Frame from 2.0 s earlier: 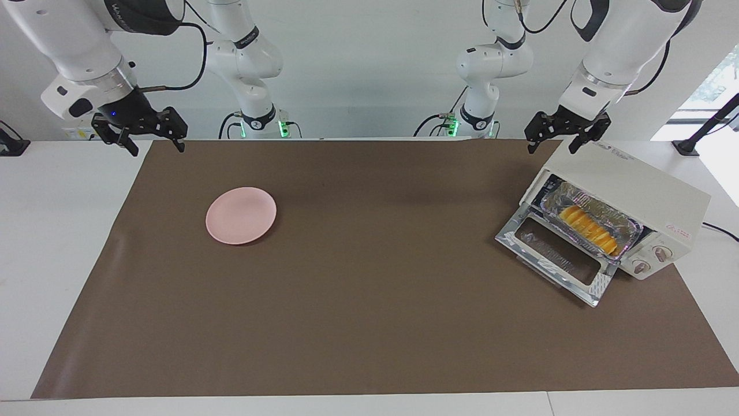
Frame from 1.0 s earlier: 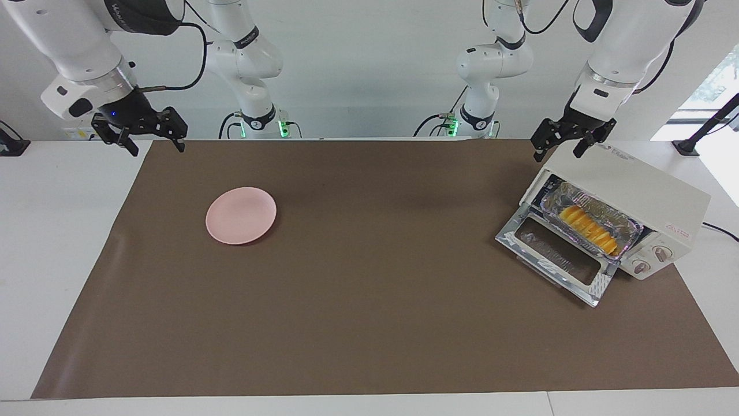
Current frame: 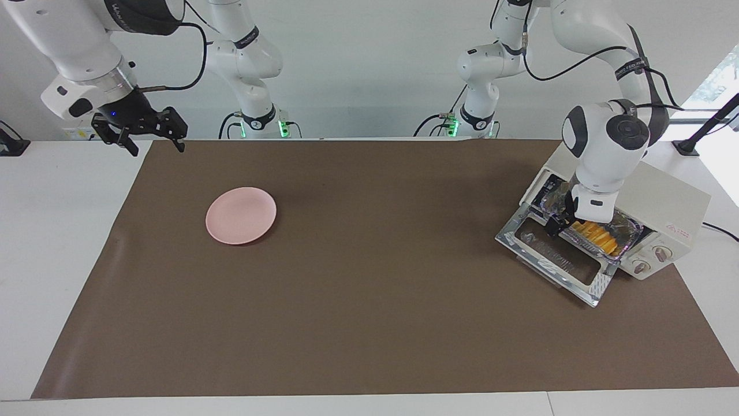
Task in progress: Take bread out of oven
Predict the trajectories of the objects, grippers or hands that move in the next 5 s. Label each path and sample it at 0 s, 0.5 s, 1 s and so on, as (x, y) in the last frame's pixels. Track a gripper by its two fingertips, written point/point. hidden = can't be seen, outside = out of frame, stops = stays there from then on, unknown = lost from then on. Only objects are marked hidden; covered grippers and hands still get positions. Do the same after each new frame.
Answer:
foil tray: (588, 221) (588, 221) (573, 245) (502, 247) (435, 243) (407, 238) stops
yellow ridged bread: (589, 229) (589, 229) (569, 249) (495, 252) (427, 250) (399, 245) stops
robot's left gripper: (553, 237)/(579, 222) (551, 238)/(565, 229) (542, 237)/(543, 237) (431, 236)/(432, 236) (376, 225)/(377, 225) (380, 231)/(381, 230) (392, 237)/(417, 231) (481, 191)/(514, 178) (530, 140)/(566, 131) (539, 137)/(576, 131) (534, 149)/(569, 144)
robot's right gripper: (137, 152)/(180, 149) (137, 152)/(180, 149) (137, 152)/(180, 149) (137, 152)/(180, 149) (137, 152)/(180, 149) (137, 152)/(180, 149) (136, 148)/(179, 145) (145, 148)/(187, 144) (240, 178)/(278, 178) (339, 216)/(372, 220) (361, 233)/(392, 238)

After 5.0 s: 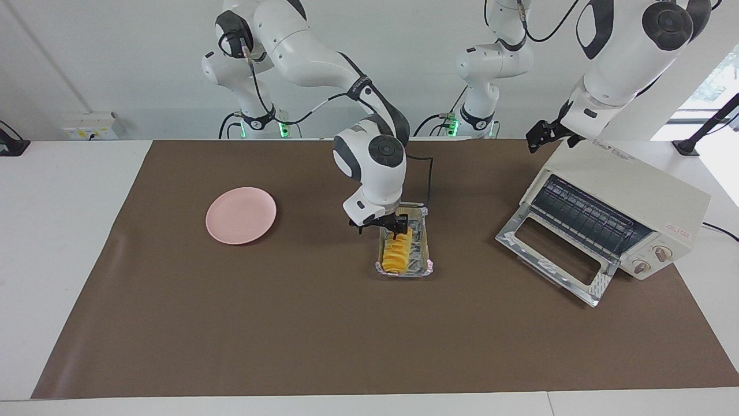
foil tray: (403, 239) (403, 239) (401, 238) (392, 243) (347, 259) (270, 284) (257, 291) (247, 293) stops
yellow ridged bread: (397, 248) (396, 248) (394, 248) (386, 250) (339, 265) (264, 294) (253, 301) (245, 304) stops
robot's right gripper: (361, 233)/(392, 238) (363, 237)/(387, 241) (375, 240)/(376, 240) (366, 238)/(366, 238) (296, 260)/(296, 260) (239, 286)/(240, 286) (222, 291)/(223, 291) (220, 295)/(226, 294) (199, 282)/(233, 273) (224, 287)/(261, 282) (226, 295)/(262, 292)

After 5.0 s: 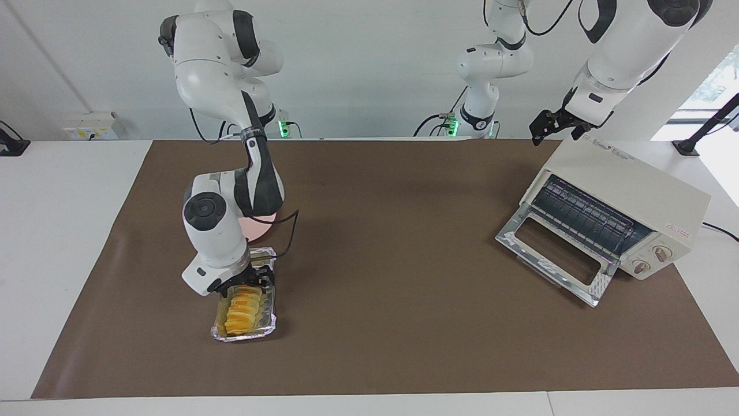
yellow ridged bread: (245, 304) (245, 304) (246, 306) (243, 295) (240, 266) (239, 231) (244, 214) stops
robot's right gripper: (226, 295)/(262, 291) (228, 298)/(262, 296) (241, 300)/(253, 300) (244, 293)/(247, 293) (237, 256)/(241, 256) (241, 212)/(244, 212) (248, 202)/(251, 202) (244, 211)/(246, 211) (233, 209)/(252, 208) (204, 198)/(240, 195) (164, 159)/(204, 154)

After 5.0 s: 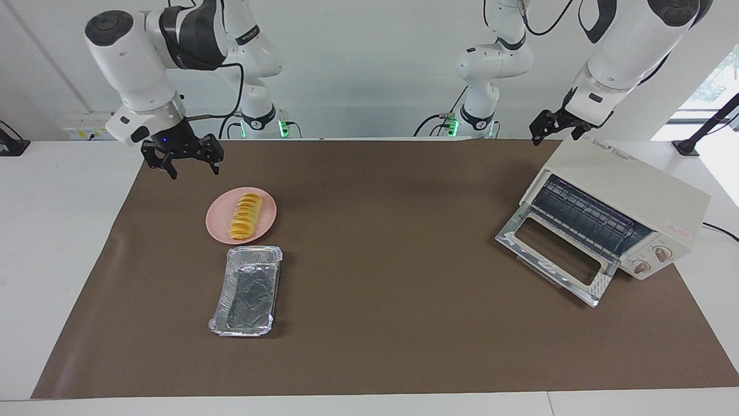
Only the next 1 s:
robot's right gripper: (162, 156)/(202, 151) (146, 132)/(187, 127) (140, 150)/(182, 146)

